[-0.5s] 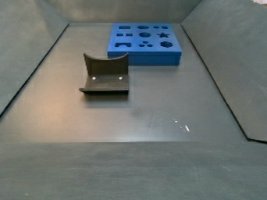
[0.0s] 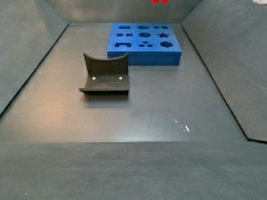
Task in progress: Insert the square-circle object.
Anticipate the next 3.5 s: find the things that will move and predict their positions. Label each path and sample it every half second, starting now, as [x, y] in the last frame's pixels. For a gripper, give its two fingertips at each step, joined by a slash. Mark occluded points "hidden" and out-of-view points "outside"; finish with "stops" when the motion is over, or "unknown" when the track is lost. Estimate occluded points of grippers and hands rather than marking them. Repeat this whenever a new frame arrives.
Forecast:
red two-pronged peg: [161, 1] [162, 7] [163, 12] [163, 15] [163, 17] [164, 18] [163, 19] [160, 19]
robot gripper: outside outside [155, 9]/[173, 9] [155, 13]/[172, 12] [155, 17]/[172, 17] [155, 21]/[172, 20] [154, 22]/[171, 21] [151, 22]/[167, 22]

